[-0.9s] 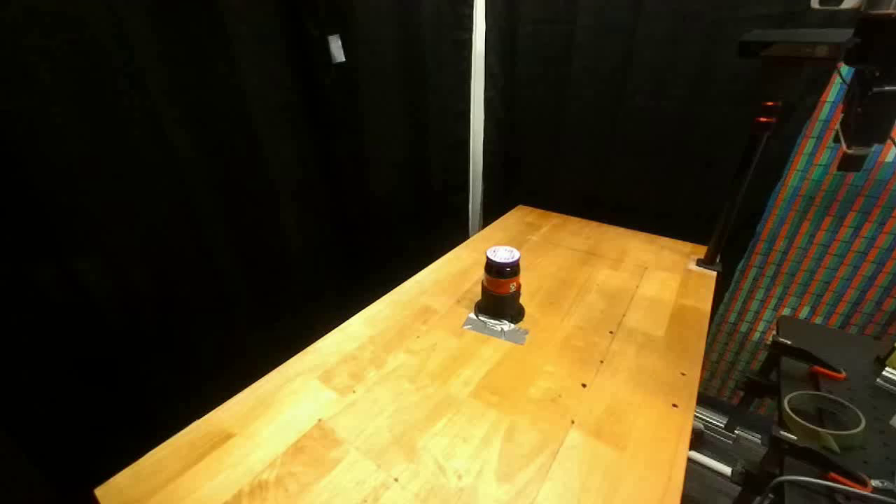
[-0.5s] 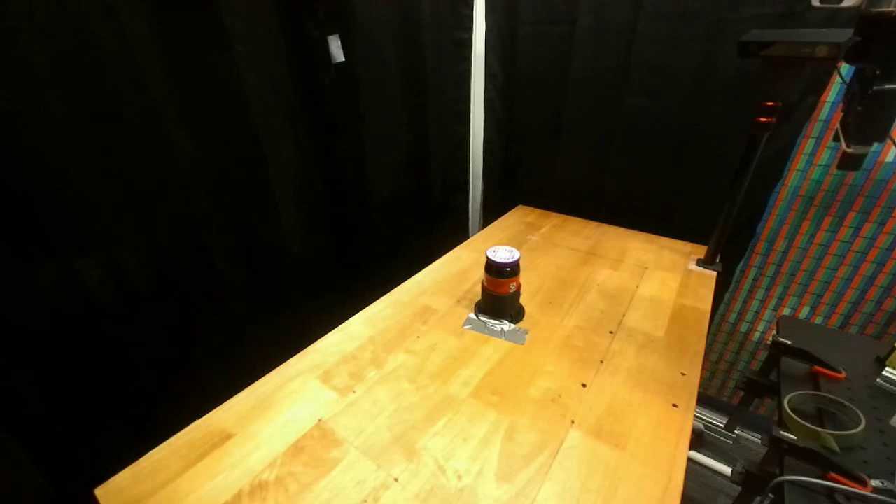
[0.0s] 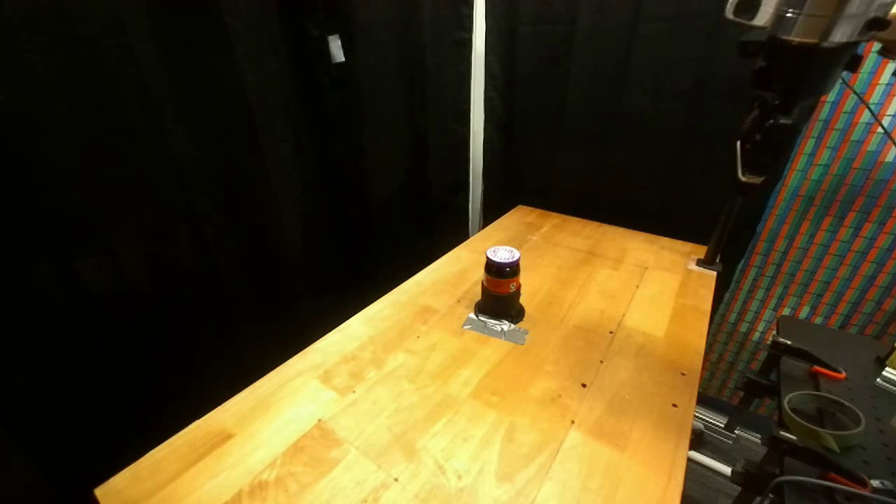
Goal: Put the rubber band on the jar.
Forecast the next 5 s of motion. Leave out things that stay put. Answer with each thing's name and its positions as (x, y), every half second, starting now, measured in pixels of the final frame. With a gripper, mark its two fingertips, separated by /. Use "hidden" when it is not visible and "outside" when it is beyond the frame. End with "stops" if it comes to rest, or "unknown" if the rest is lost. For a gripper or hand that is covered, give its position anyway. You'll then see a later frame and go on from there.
thin rubber band: (749, 179) (614, 213) (529, 232) (502, 241) (496, 250) (495, 259) (498, 264) (505, 267) (511, 271) stops
gripper: (743, 158)/(742, 193) (620, 196)/(608, 231) (536, 218)/(515, 247) (514, 231)/(491, 256) (509, 239)/(485, 261) (507, 250)/(482, 271) (511, 260)/(489, 282) (526, 262)/(507, 285) (541, 276)/(531, 289) (532, 279)/(530, 282) (541, 273)/(538, 276)

